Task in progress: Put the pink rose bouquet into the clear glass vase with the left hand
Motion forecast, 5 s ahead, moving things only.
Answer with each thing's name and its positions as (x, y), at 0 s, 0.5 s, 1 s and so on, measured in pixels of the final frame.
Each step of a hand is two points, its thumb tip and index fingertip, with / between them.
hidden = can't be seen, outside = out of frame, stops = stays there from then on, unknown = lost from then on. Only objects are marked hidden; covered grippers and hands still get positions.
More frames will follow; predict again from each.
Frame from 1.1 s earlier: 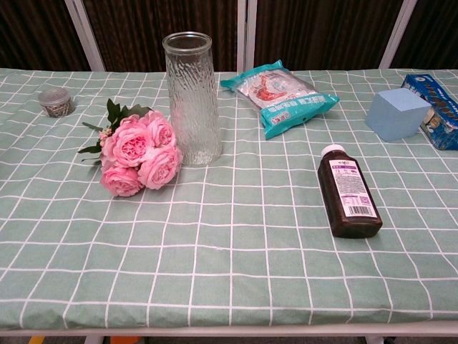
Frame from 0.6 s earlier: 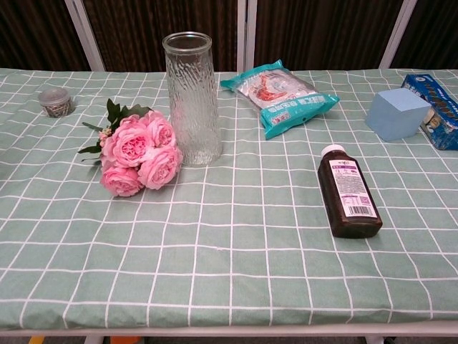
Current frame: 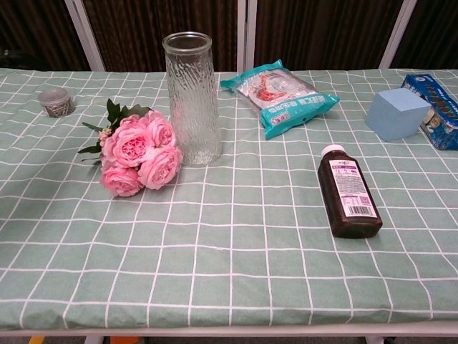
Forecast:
pink rose bouquet: (136, 149) (136, 149) (136, 149) (136, 149) (136, 151) (134, 156) (96, 150) (49, 78) (9, 3) hidden hidden
left robot hand: (0, 140)/(49, 68) (42, 150)/(105, 80) (79, 155)/(143, 95) (91, 173)/(149, 117) (102, 176)/(152, 120) (110, 179)/(157, 130) (94, 157)/(127, 130) (80, 143)/(114, 117) outside outside outside

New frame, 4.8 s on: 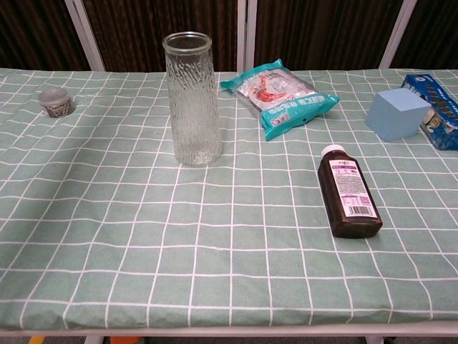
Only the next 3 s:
pink rose bouquet: hidden (157, 0) (148, 0) (165, 15) (163, 21) (170, 27) (170, 27)
left robot hand: outside outside outside (161, 0)/(175, 0) (118, 0)/(152, 0) (97, 45)/(107, 8) (0, 115)/(13, 75)

